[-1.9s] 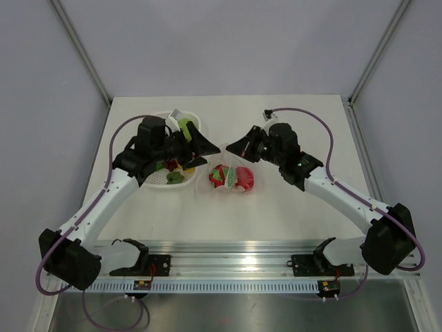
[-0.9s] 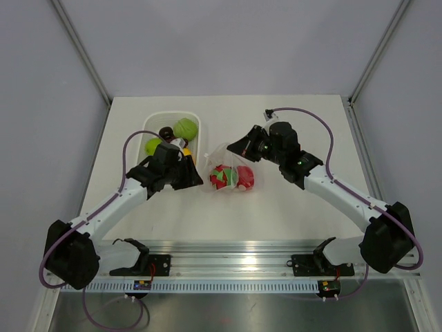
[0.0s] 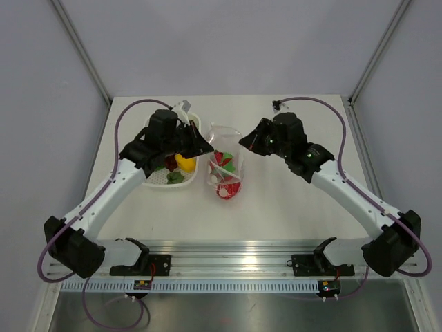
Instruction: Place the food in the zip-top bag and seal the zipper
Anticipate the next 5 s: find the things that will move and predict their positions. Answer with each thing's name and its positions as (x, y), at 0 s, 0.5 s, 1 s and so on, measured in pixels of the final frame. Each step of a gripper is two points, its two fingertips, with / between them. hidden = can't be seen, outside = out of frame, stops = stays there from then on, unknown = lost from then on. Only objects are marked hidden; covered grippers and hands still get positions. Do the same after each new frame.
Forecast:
clear zip-top bag: (226, 162) (231, 166) (235, 172) (235, 172) (235, 172) (235, 172) (235, 172) (234, 172) (234, 172) (233, 172) (230, 172)
yellow bell pepper: (185, 162) (185, 162) (185, 162) (186, 162) (186, 161) (187, 163) (188, 163) (188, 163) (188, 163) (184, 157) (183, 146)
red and green dragon fruit: (222, 164) (229, 169) (235, 171) stops
red bell pepper: (228, 189) (235, 193) (246, 194) stops
robot's left gripper: (213, 149)/(213, 149) (217, 151)/(217, 151) (208, 154)/(225, 153) (169, 130)/(189, 127) (163, 168)/(180, 162) (171, 168)/(187, 158) (175, 166)/(189, 156) (178, 165)/(192, 155) (180, 164)/(190, 157) (176, 157)/(188, 150) (174, 148)/(188, 144)
robot's right gripper: (241, 142)/(241, 142) (250, 147)/(250, 147) (251, 152)/(251, 152) (249, 152)/(249, 152) (248, 152)/(248, 152) (247, 152)/(247, 152) (246, 153)/(246, 153) (245, 154)/(245, 154) (244, 154)/(244, 154) (243, 155)/(243, 155) (233, 154)/(233, 154)

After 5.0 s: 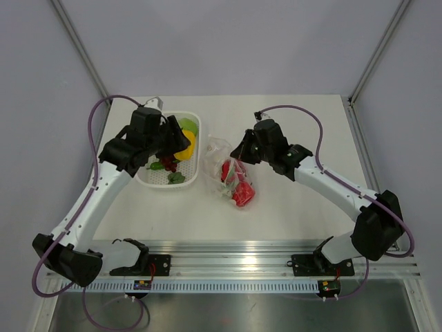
clear zip-top bag: (229, 172) (228, 174) (228, 176) (231, 177) (236, 180) (237, 180) (237, 180) (237, 180) (235, 181) (231, 180) (228, 178)
yellow bell pepper: (184, 145) (195, 157) (207, 170) (214, 178) (222, 186) (223, 187) (223, 187) (223, 187) (222, 189) (217, 188) (212, 183)
bunch of dark red grapes: (173, 155) (173, 155) (173, 155) (173, 155) (173, 155) (173, 155) (170, 155) (167, 154) (167, 148) (174, 144) (187, 144)
red bell pepper: (242, 194) (242, 193) (242, 193) (246, 192) (253, 192) (255, 192) (256, 192) (256, 192) (254, 192) (251, 193) (245, 194)
robot's left gripper: (175, 147)/(189, 143) (201, 155)/(213, 151) (205, 166)/(224, 161) (193, 144)/(211, 141) (161, 149)/(182, 147) (163, 144)/(178, 144) (170, 151)/(173, 151) (166, 143)/(166, 143) (164, 134)/(164, 134) (169, 125)/(169, 125) (184, 124)/(184, 124)
robot's right gripper: (232, 154)/(232, 154) (228, 154)/(228, 154) (230, 150)/(230, 150) (233, 153)/(233, 153) (244, 156)/(244, 156) (244, 157)/(244, 157) (244, 157)/(244, 157) (243, 157)/(243, 157) (238, 157)/(238, 157) (229, 153)/(229, 153) (222, 151)/(222, 151)

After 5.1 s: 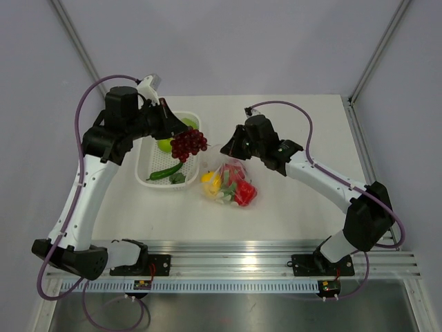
clear zip-top bag: (228, 178) (228, 177) (229, 176) (227, 177) (229, 177) (229, 177) (224, 169) (226, 167) (242, 169) (254, 165) (255, 162)
yellow bell pepper: (211, 183) (211, 182) (213, 183) (212, 185) (214, 186) (214, 186) (208, 173) (211, 168) (231, 171) (245, 169) (245, 170)
bunch of dark red grapes: (189, 144) (200, 161) (208, 165) (210, 169) (213, 173) (214, 173) (221, 164) (231, 161) (247, 161) (260, 154) (260, 155)
red and green dragon fruit: (232, 177) (233, 176) (233, 175) (233, 176) (233, 178) (233, 178) (222, 177) (222, 177) (240, 173) (251, 163) (249, 163)
red bell pepper: (244, 194) (244, 192) (243, 191) (244, 190) (246, 189) (247, 189) (229, 192) (226, 196) (250, 192) (265, 183) (264, 184)
robot's left gripper: (187, 127)/(187, 127) (202, 146)/(202, 146) (212, 152)/(212, 152) (214, 163)/(228, 160) (193, 153)/(203, 154) (185, 184)/(194, 183) (197, 164)/(197, 164) (223, 159)/(223, 159) (228, 156)/(228, 156) (237, 161)/(237, 161) (238, 156)/(238, 156)
robot's right gripper: (222, 151)/(222, 151) (221, 150)/(221, 150) (222, 148)/(222, 148) (225, 149)/(225, 149) (227, 152)/(227, 152) (228, 153)/(228, 153) (236, 150)/(236, 150) (242, 159)/(242, 159) (251, 130)/(251, 130) (258, 157)/(273, 155) (271, 178)/(283, 173)

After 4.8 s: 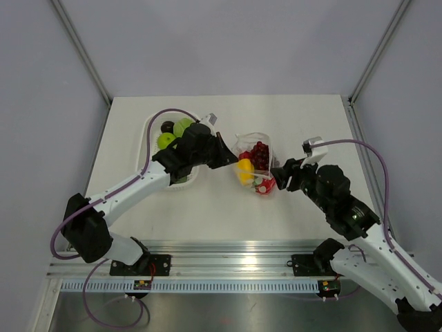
yellow bell pepper: (244, 171) (245, 169) (244, 170) (241, 172) (240, 172) (240, 173) (239, 174) (237, 175) (242, 174) (254, 180) (256, 182)
bunch of dark red grapes: (260, 156) (260, 153) (258, 153) (256, 154) (256, 156) (255, 159) (254, 160) (253, 160) (249, 153) (257, 159) (259, 162)
red and green dragon fruit: (249, 163) (249, 163) (248, 163) (247, 165) (247, 165) (246, 166) (246, 166) (245, 167) (240, 165) stops
red bell pepper: (264, 185) (263, 184) (262, 184) (261, 185) (260, 187) (260, 187) (260, 188) (260, 187) (266, 175) (270, 171) (270, 171)
robot's left gripper: (237, 159)/(237, 159) (239, 154)/(239, 154) (233, 158)/(234, 158) (204, 153)/(223, 150) (200, 131)/(218, 139) (211, 126)/(226, 128) (217, 138)/(233, 143) (225, 148)/(225, 148) (223, 150)/(225, 150) (218, 147)/(226, 147) (212, 169)/(222, 180)
robot's right gripper: (271, 169)/(284, 165) (265, 178)/(275, 172) (264, 165)/(264, 165) (263, 164)/(263, 164) (264, 169)/(264, 169) (269, 150)/(284, 145) (263, 159)/(276, 159) (266, 161)/(266, 161) (274, 127)/(274, 127) (261, 133)/(266, 131) (263, 136)/(265, 135)

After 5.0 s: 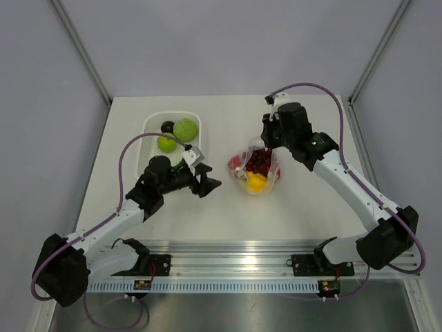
clear zip-top bag: (255, 167) (256, 168) (257, 169) (256, 169) (257, 170) (257, 170) (257, 170) (256, 171) (258, 165) (252, 169) (247, 172)
red and green dragon fruit: (239, 167) (240, 167) (241, 167) (240, 167) (241, 167) (241, 167) (241, 167) (240, 167) (241, 172) (235, 174) (230, 176)
red bell pepper: (270, 172) (270, 172) (270, 172) (270, 172) (270, 172) (270, 172) (270, 172) (270, 171) (268, 172) (265, 174) (262, 177)
robot's left gripper: (213, 169)/(221, 182) (232, 167)/(236, 179) (239, 165)/(242, 179) (239, 169)/(242, 183) (243, 169)/(245, 175) (242, 167)/(246, 179) (243, 168)/(246, 179) (243, 174)/(243, 175) (240, 162)/(241, 163) (234, 158)/(235, 159) (234, 160)/(234, 162)
robot's right gripper: (263, 136)/(265, 135) (261, 138)/(263, 137) (260, 139)/(262, 139) (259, 139)/(261, 139) (259, 139)/(261, 138) (260, 138)/(261, 138) (260, 138)/(261, 138) (260, 138)/(261, 138) (267, 132)/(282, 129) (249, 159)/(256, 150) (235, 166)/(242, 157)

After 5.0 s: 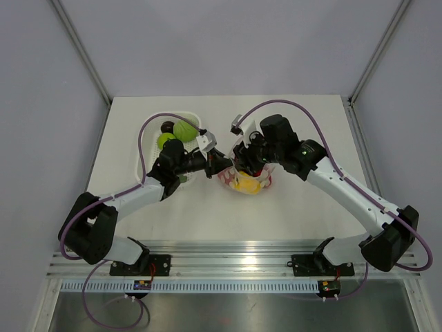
red and green dragon fruit: (230, 176) (230, 176) (229, 174) (229, 173) (229, 173) (229, 173) (229, 173) (227, 176) (224, 180) stops
robot's left gripper: (234, 160)/(235, 162) (233, 161)/(234, 162) (231, 157)/(233, 163) (226, 155)/(229, 164) (230, 151)/(232, 159) (233, 151)/(234, 156) (234, 154)/(234, 154) (228, 159)/(228, 159) (227, 160)/(227, 160) stops
robot's right gripper: (236, 166)/(242, 157) (232, 168)/(240, 158) (237, 161)/(237, 161) (236, 159)/(236, 159) (236, 159)/(236, 159) (236, 159)/(236, 159) (237, 161)/(237, 160) (232, 150)/(239, 141) (226, 163)/(229, 154) (223, 165)/(224, 160) (225, 162)/(226, 158)

